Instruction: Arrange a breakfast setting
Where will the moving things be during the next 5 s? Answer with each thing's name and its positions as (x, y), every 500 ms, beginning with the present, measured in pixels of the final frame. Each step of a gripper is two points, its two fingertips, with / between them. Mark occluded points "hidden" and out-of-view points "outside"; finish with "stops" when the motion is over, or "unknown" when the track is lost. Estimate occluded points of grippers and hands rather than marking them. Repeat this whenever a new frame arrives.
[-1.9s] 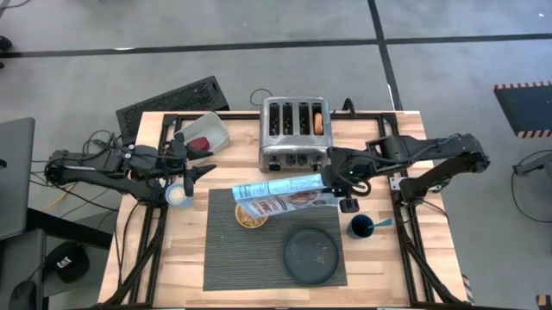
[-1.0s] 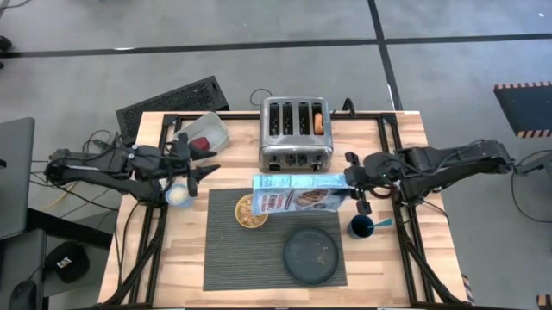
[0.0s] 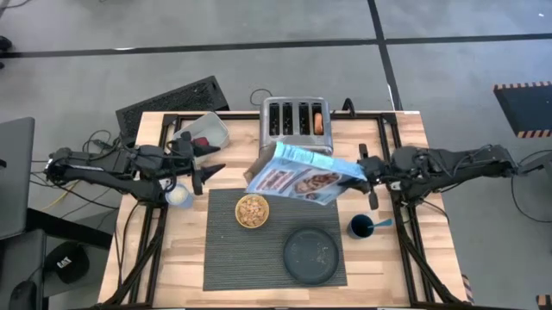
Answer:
blue cereal box: (304, 174) (302, 152) (291, 157) (289, 161) (288, 164) (288, 171) (289, 176) (289, 177) (288, 174) (300, 167) (341, 116)
robot's left gripper: (221, 149)/(226, 164) (249, 158)/(253, 181) (266, 157)/(269, 181) (268, 168)/(269, 169) (271, 168)/(271, 170) (274, 175)/(274, 176) (274, 180)/(274, 181) (274, 180)/(274, 181) (274, 180)/(274, 181) (268, 174)/(269, 184) (256, 169)/(258, 182)
robot's right gripper: (337, 183)/(336, 177) (336, 168)/(336, 160) (322, 172)/(321, 165) (314, 176)/(314, 166) (328, 179)/(326, 161) (327, 184)/(326, 166) (319, 179)/(319, 162) (321, 181)/(321, 163) (315, 173)/(315, 167) (328, 168)/(328, 168) (366, 131)/(366, 131)

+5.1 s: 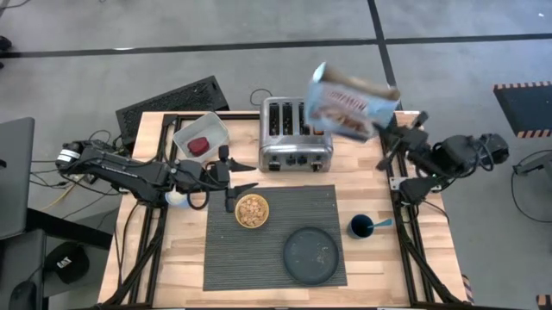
blue cereal box: (350, 104) (372, 102) (367, 112) (363, 122) (361, 123) (359, 123) (356, 123) (356, 124) stops
robot's right gripper: (374, 122)/(374, 122) (391, 119)/(391, 119) (382, 129)/(382, 129) (375, 139)/(376, 139) (371, 142)/(373, 141) (366, 143)/(374, 140) (366, 140)/(377, 135) (361, 144)/(372, 138) (358, 146)/(369, 139) (363, 140)/(374, 132) (365, 137)/(376, 128)

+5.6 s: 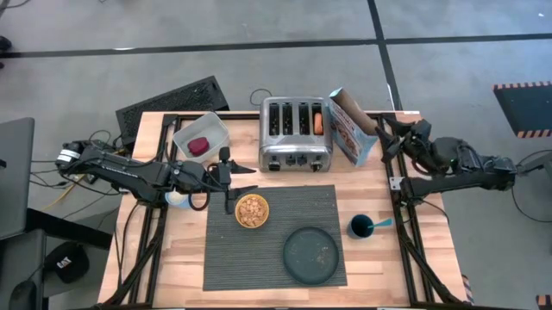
bagel half: (318, 124) (318, 124) (318, 124) (318, 124) hidden hidden hidden hidden hidden (318, 107) hidden
robot's left gripper: (256, 172)/(258, 185) (256, 172)/(258, 185) (258, 172)/(259, 185) (287, 153)/(292, 164) (319, 126)/(326, 135) (316, 115)/(325, 121) (314, 119)/(322, 123) (316, 118)/(318, 120) (318, 107)/(320, 108) (312, 105)/(314, 107) (303, 150)/(304, 152)
robot's right gripper: (375, 127)/(385, 119) (367, 134)/(376, 124) (350, 161)/(355, 145) (358, 163)/(364, 147) stops

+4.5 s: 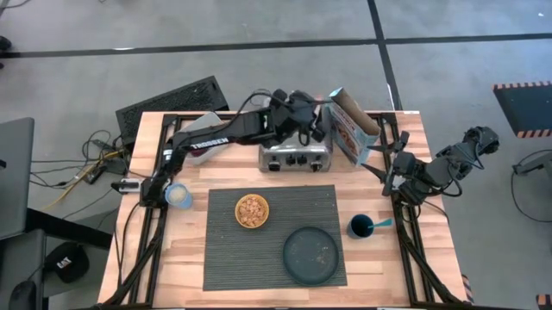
bagel half: (318, 107) hidden (306, 209) (309, 244) (310, 255) stops
robot's left gripper: (312, 105)/(314, 107) (303, 150)/(304, 152) (302, 201)/(303, 203) (309, 241)/(310, 243) (303, 245)/(304, 247) (300, 240)/(303, 247) (299, 234)/(302, 246) (292, 234)/(294, 245) (274, 228)/(276, 240) (272, 230)/(274, 242) (266, 189)/(273, 207)
robot's right gripper: (361, 164)/(367, 147) (361, 164)/(367, 147) (360, 169)/(364, 153) (361, 189)/(360, 172) (362, 192)/(360, 174) (360, 193)/(358, 176) (354, 199)/(352, 181) (358, 200)/(356, 182) (361, 206)/(362, 191) (369, 208)/(374, 196) (351, 208)/(355, 192)

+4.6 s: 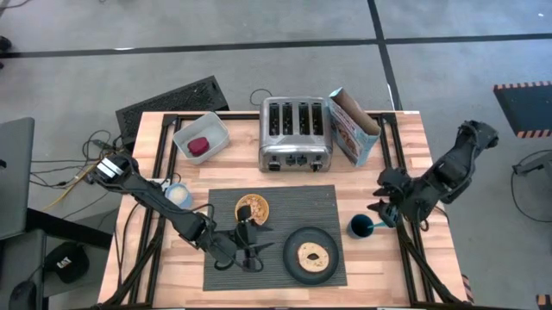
small dark red container: (198, 146) (198, 146) (198, 146) (198, 146) (198, 146) (198, 146) (205, 151) (221, 162) (237, 173) (247, 187) (246, 204)
robot's left gripper: (272, 230)/(274, 242) (256, 172)/(266, 190) (212, 130)/(225, 145) (195, 126)/(208, 138) (192, 138)/(204, 149) (191, 145)/(201, 156) (192, 142)/(200, 151) (198, 132)/(208, 141) (230, 151)/(237, 163) (255, 191)/(256, 207) (257, 210)/(255, 227)
robot's right gripper: (367, 208)/(372, 196) (348, 208)/(352, 192) (347, 205)/(350, 189) (347, 205)/(350, 189) (346, 204)/(350, 188) (346, 204)/(349, 188) (345, 205)/(349, 189) (345, 204)/(348, 188) (343, 210)/(346, 193) (331, 226)/(334, 208) (303, 234)/(305, 216)

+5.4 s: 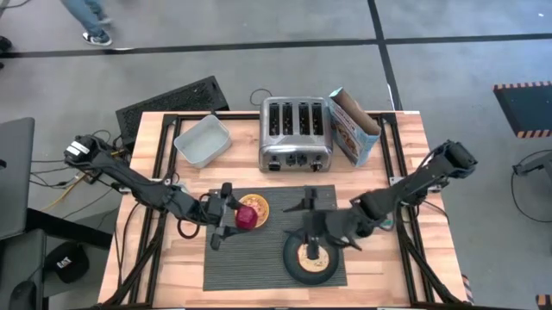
small dark red container: (246, 217) (246, 214) (246, 214) (246, 213) (246, 213) (249, 210) (264, 202) (280, 197) stops
robot's left gripper: (254, 212)/(251, 229) (252, 209)/(250, 225) (252, 208)/(250, 224) (252, 208)/(250, 225) (252, 208)/(250, 225) (252, 206)/(251, 224) (251, 204)/(250, 225) (252, 201)/(251, 222) (267, 203)/(266, 219) (276, 208)/(272, 214) (282, 208)/(278, 210)
robot's right gripper: (283, 231)/(283, 212) (263, 225)/(264, 207) (257, 225)/(259, 203) (248, 222)/(251, 199) (241, 218)/(243, 198) (242, 217)/(244, 200) (258, 209)/(260, 192) (274, 204)/(276, 187) (275, 202)/(276, 189) (274, 192)/(277, 185) (273, 198)/(275, 192)

